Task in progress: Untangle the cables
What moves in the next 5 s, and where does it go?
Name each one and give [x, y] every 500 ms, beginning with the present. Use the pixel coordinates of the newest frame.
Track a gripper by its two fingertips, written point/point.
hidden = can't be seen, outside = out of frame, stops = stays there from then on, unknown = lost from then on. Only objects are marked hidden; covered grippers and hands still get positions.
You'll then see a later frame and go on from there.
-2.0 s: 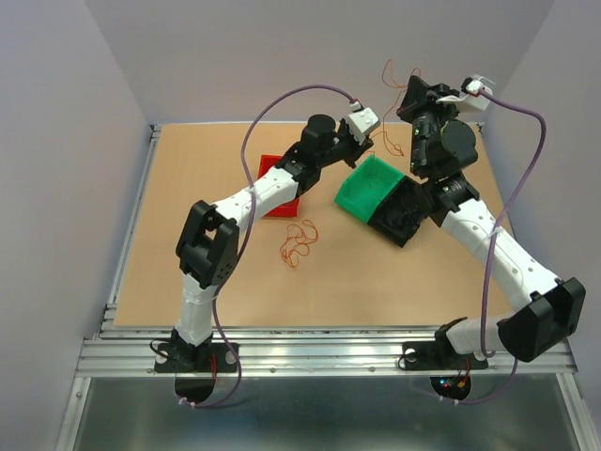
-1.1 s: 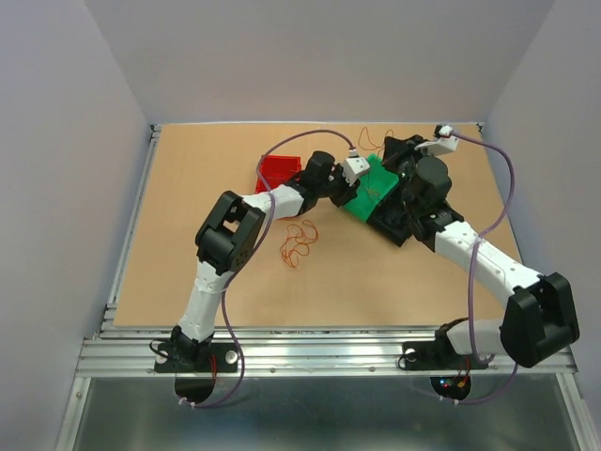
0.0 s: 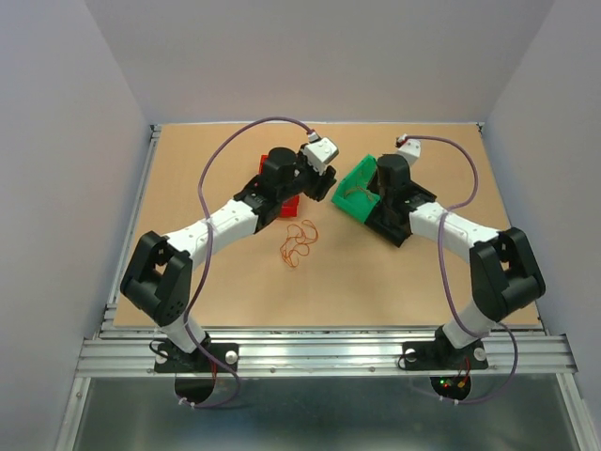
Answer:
robot's left gripper: [323, 168]/[336, 181] [306, 181]/[320, 193] [302, 176]/[318, 191] [287, 168]/[312, 186] [289, 174]/[312, 196] [297, 210]/[312, 232] [298, 221]/[308, 238] [309, 238]/[309, 238] [308, 216]/[317, 233] [302, 229]/[312, 243] [307, 236]/[307, 236]
robot's right gripper: [377, 174]/[377, 174] [363, 181]/[363, 181] [363, 190]/[363, 190] [370, 185]/[378, 187] [360, 183]/[378, 186] [353, 224]/[376, 226] [358, 220]/[380, 222] [360, 218]/[383, 220] [353, 219]/[375, 220] stops

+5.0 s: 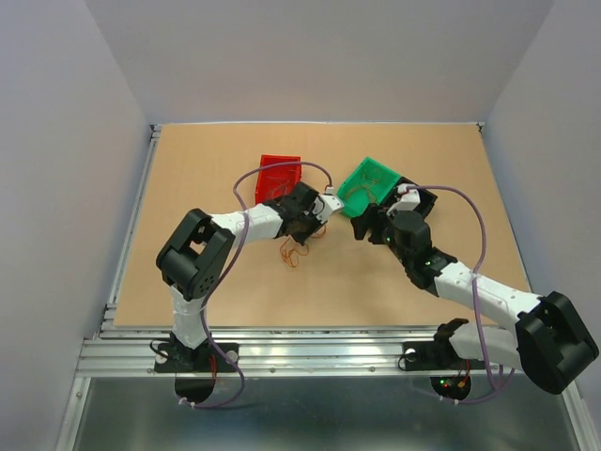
thin orange cable: [311, 230] [313, 219] [321, 204] [352, 183] [364, 195] stops
thin orange cable: [294, 252] [294, 252] [294, 252] [294, 252] [294, 252] [294, 252] [294, 252] [293, 255] [303, 241] [339, 189] [355, 190]
robot's left gripper: [307, 236]/[307, 236] [308, 214]/[308, 214] [318, 212]/[318, 212] [350, 177]/[350, 177] [357, 184]/[369, 202] [303, 209]/[318, 232] [283, 231]/[299, 254] [288, 249]/[293, 258] [299, 246]/[299, 246] [339, 183]/[339, 183] [356, 180]/[356, 180]
robot's right gripper: [353, 218]/[375, 219] [343, 222]/[364, 220] [360, 217]/[380, 217] [390, 211]/[409, 218] [394, 214]/[414, 221] [380, 226]/[401, 231] [377, 227]/[399, 232] [377, 227]/[399, 231] [378, 226]/[400, 231] [383, 221]/[404, 227] [390, 216]/[411, 222]

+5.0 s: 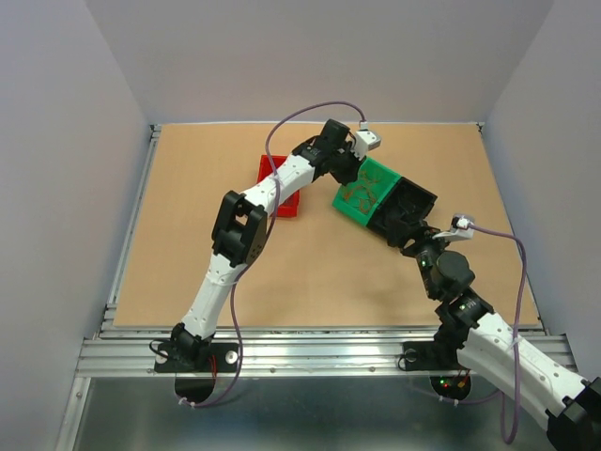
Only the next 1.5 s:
robot's left gripper: [356, 180]/[356, 180] [364, 184]/[368, 188] [343, 170]/[360, 190] [233, 160]/[265, 175]
robot's right gripper: [390, 216]/[411, 222] [390, 216]/[411, 223] [392, 216]/[415, 223] [401, 222]/[424, 224]

